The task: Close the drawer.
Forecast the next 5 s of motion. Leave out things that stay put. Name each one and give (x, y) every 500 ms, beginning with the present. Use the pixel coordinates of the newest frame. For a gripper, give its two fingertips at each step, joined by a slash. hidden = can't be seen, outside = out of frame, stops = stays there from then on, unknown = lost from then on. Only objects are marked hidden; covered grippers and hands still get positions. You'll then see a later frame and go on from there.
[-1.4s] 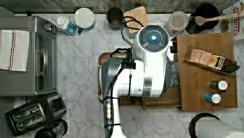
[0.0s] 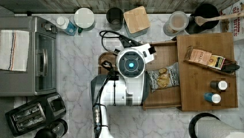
wooden drawer: (166, 74) (166, 74) (166, 74) (166, 74) (166, 74) (172, 74) (184, 73) (196, 73) (200, 72) stops
gray chip bag: (164, 77) (164, 77) (164, 77) (164, 77) (164, 77) (169, 78) (181, 77) hidden hidden hidden hidden
gripper: (129, 57)/(126, 56) (117, 62)/(114, 62) (121, 67)/(118, 67) (124, 76)/(121, 76) (126, 77)/(124, 77) (132, 76)/(129, 77) (142, 72)/(139, 73) (161, 71)/(158, 72) (166, 71)/(163, 71) stops

